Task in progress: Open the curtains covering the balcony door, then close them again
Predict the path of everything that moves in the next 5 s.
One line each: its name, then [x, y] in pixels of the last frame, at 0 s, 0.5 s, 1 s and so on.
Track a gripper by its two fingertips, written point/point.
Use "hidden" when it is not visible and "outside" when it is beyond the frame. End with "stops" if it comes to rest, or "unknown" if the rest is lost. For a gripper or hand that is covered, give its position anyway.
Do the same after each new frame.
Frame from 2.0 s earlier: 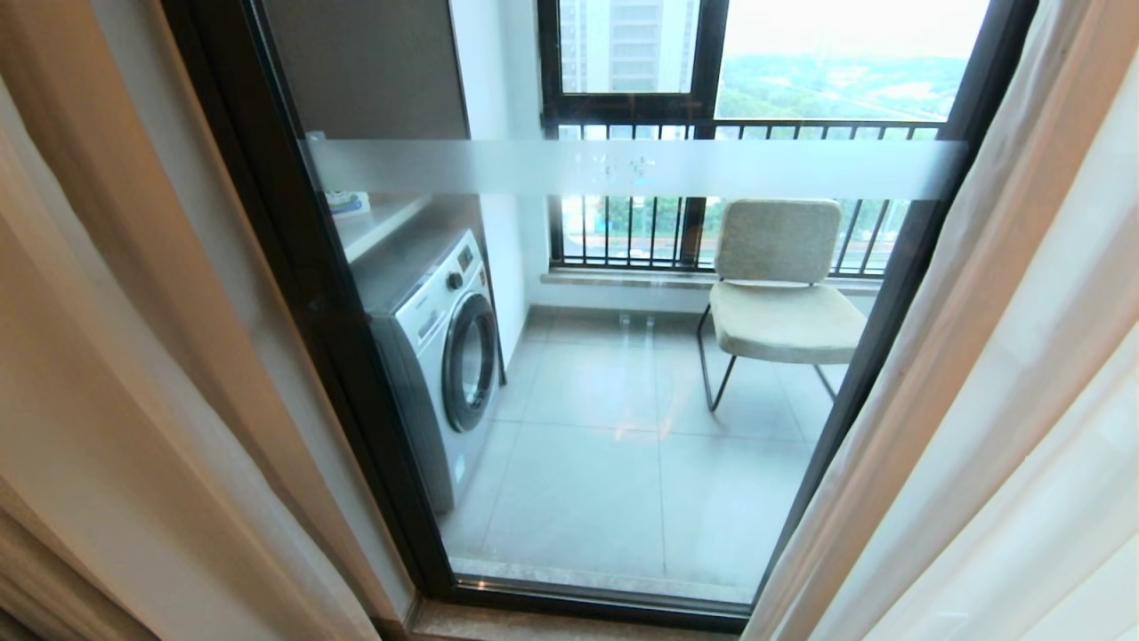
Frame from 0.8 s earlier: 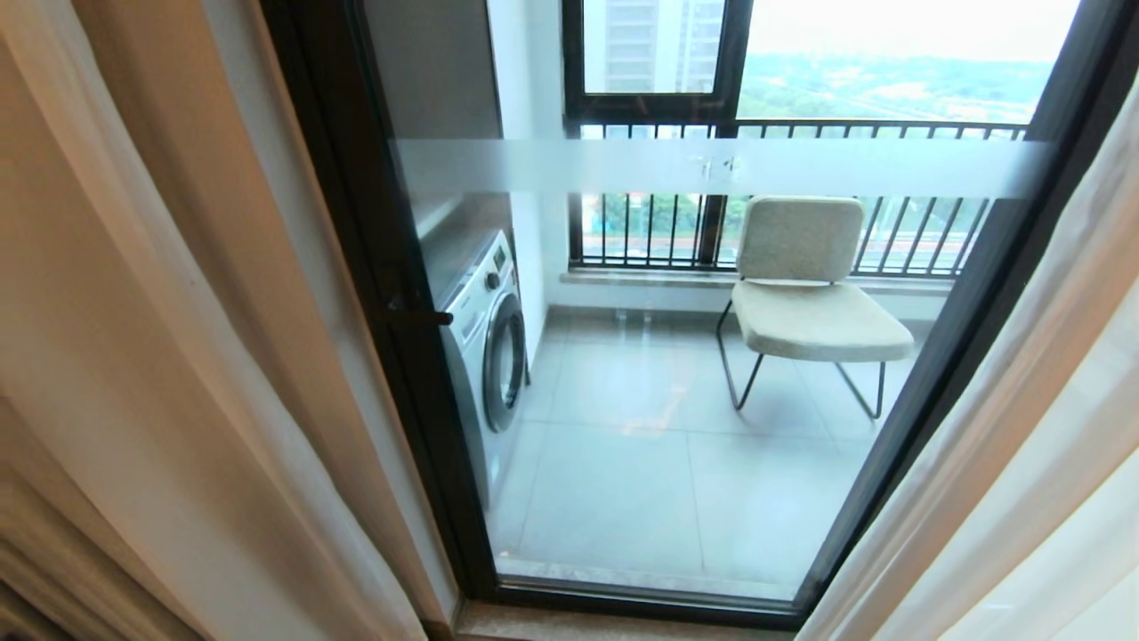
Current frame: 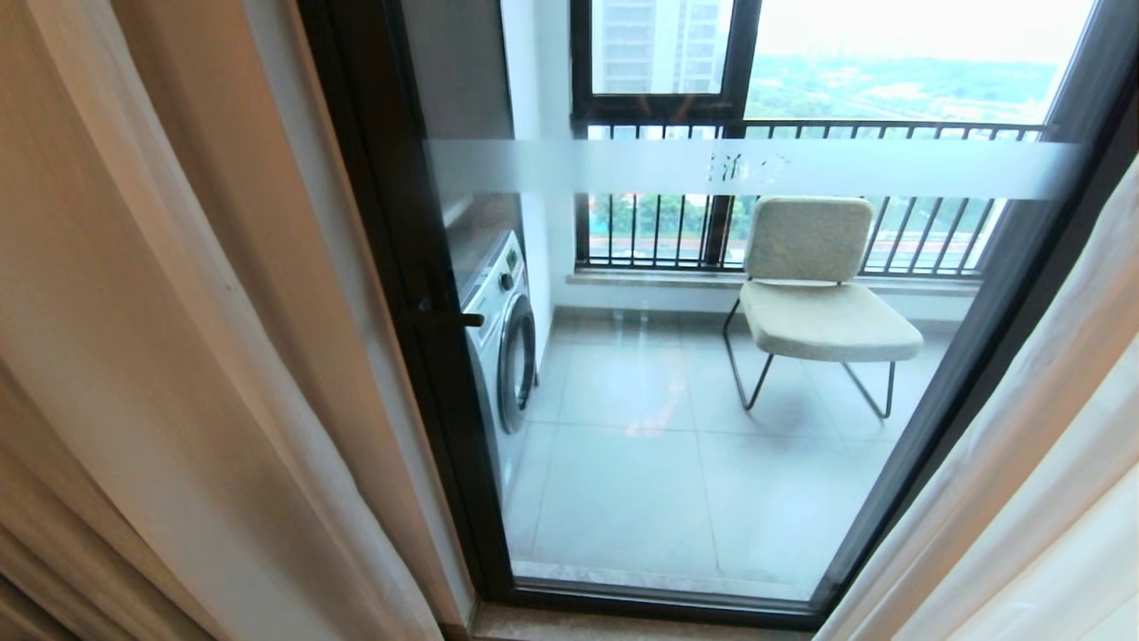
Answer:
robot's left gripper: outside outside outside outside outside outside outside outside outside/[32, 96] outside/[92, 82] outside/[105, 82]

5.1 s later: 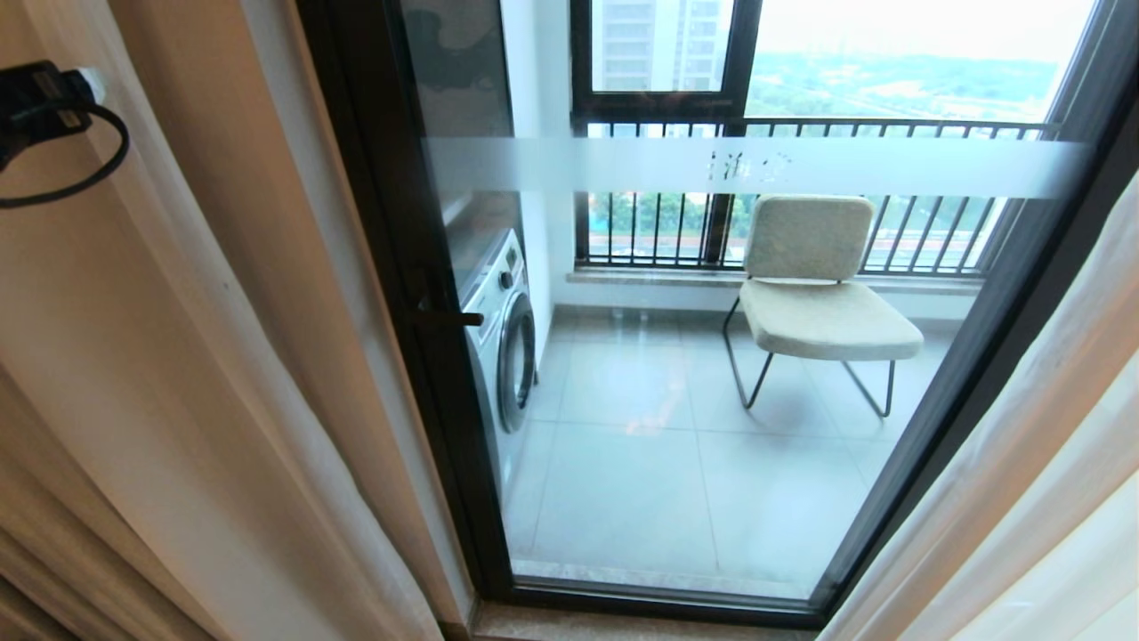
sheer white curtain: [187, 329] [188, 329] [190, 329] [189, 329] [195, 325] [218, 317] [238, 317] [245, 317] [244, 317] [242, 317] [235, 317]
robot's left gripper: outside/[106, 73] [20, 81]/[132, 56] [58, 86]/[127, 72] [106, 65]/[109, 65] [163, 34]/[165, 33] [240, 15]/[243, 15] [302, 24]/[305, 24] [321, 32]/[323, 32] [323, 34]/[326, 34] [323, 41]/[325, 40] [325, 52]/[327, 52]

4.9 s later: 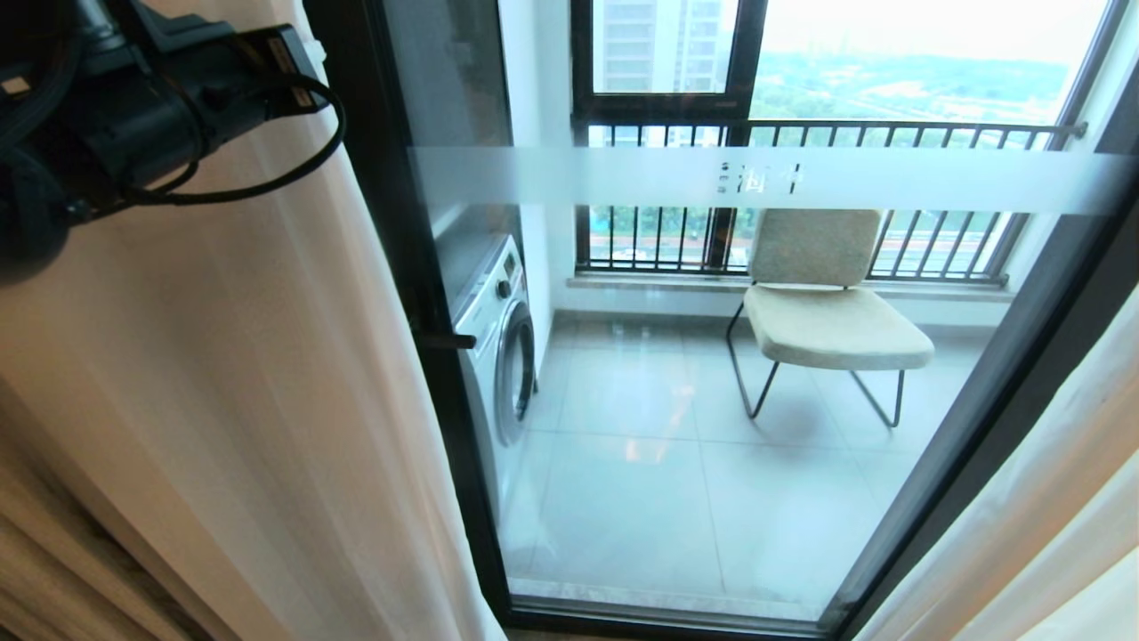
sheer white curtain: [235, 317] [238, 320] [236, 320] [229, 320] [227, 322] [227, 323] [228, 328] [225, 329] [219, 333] [207, 338] [198, 341]
robot's left gripper: [325, 52]/[327, 52] [327, 53]/[330, 53] [333, 50]/[335, 50] [333, 50]/[335, 50] [333, 49]/[336, 48] [326, 36]/[328, 35] [308, 25]/[311, 25] [306, 32]/[309, 31] [307, 29]/[310, 28] [301, 29]/[304, 29] [293, 22]/[296, 21]

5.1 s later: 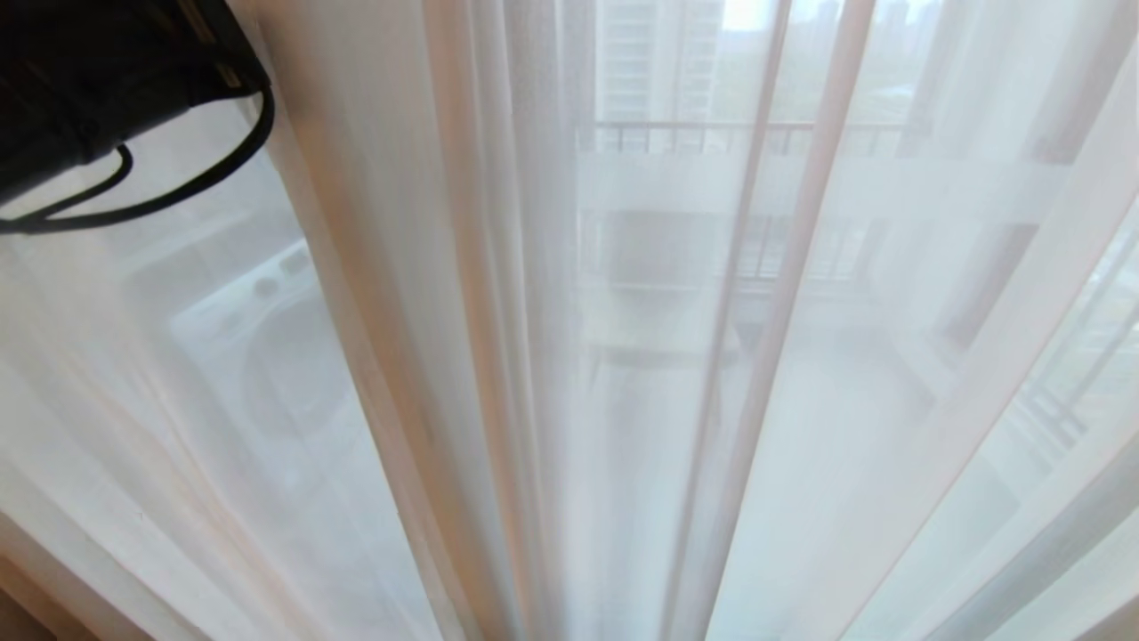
sheer white curtain: [196, 342] [185, 346] [160, 360] [137, 386] [120, 438] [107, 472] [106, 462] [137, 387] [221, 331] [298, 314] [362, 315]
robot's left gripper: [287, 13]/[290, 12] outside outside outside outside outside outside outside outside outside outside

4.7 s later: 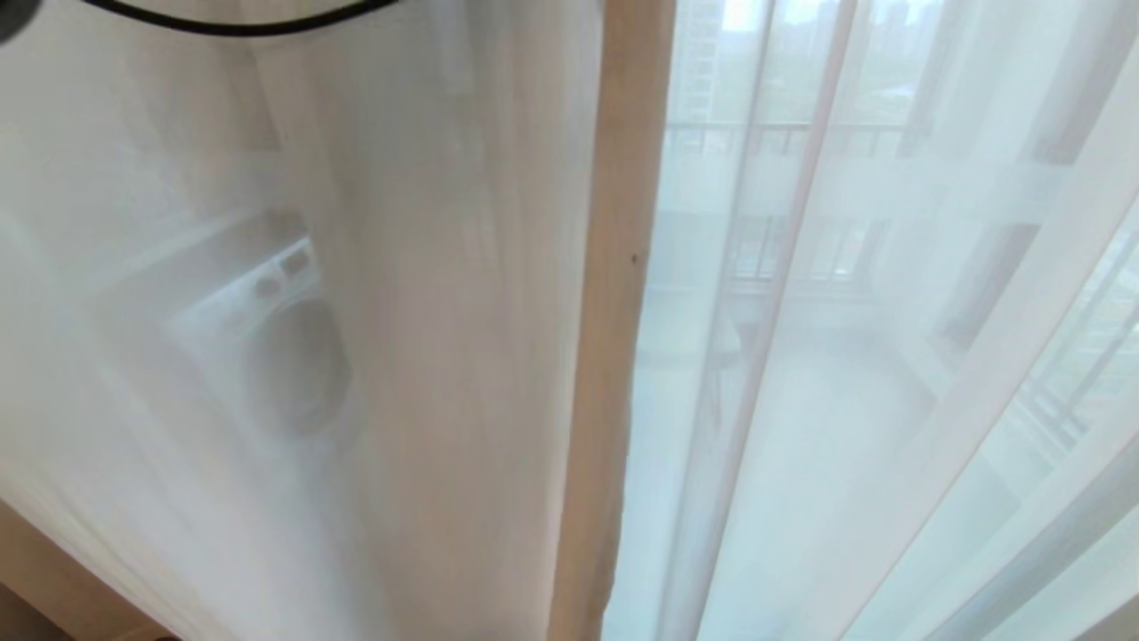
sheer white curtain: [320, 312] [383, 316] [445, 320] [412, 320] [347, 320] [302, 325] [271, 334] [247, 340] [224, 343] [200, 347] [192, 347]
robot's left gripper: outside outside [930, 67]/[935, 67] [804, 41]/[808, 41] outside [510, 70]/[512, 70] [424, 90]/[429, 90] [364, 70]/[435, 69] [252, 94]/[357, 92] [126, 192]/[233, 212] [80, 203]/[184, 228]

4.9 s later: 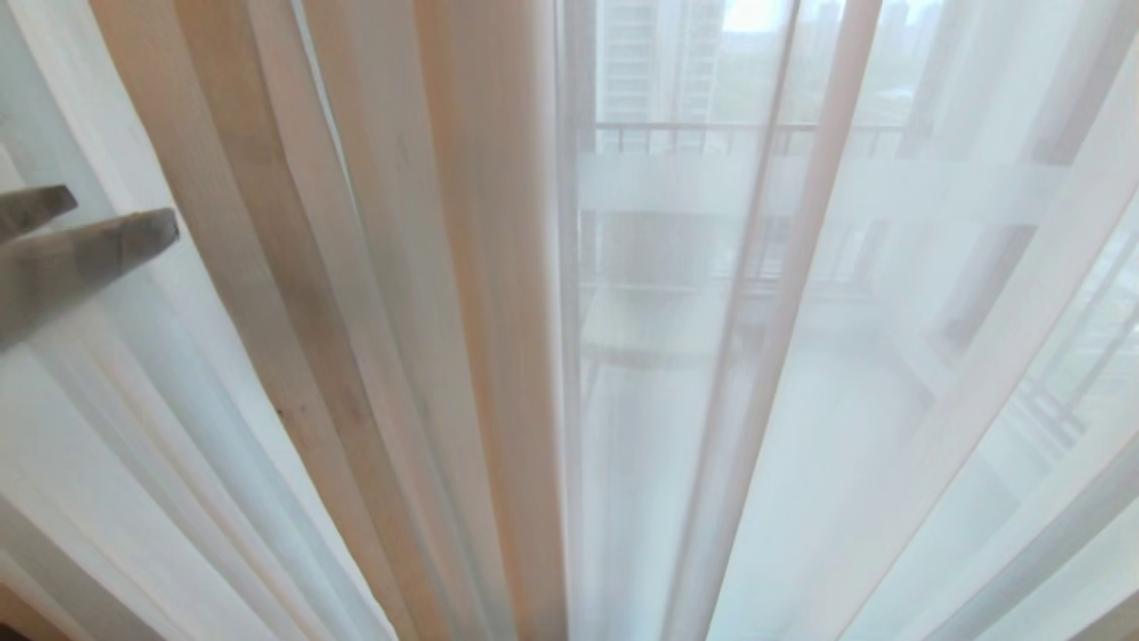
robot's left gripper: [84, 194]/[189, 217] [55, 241]/[129, 269] outside outside outside outside outside stops

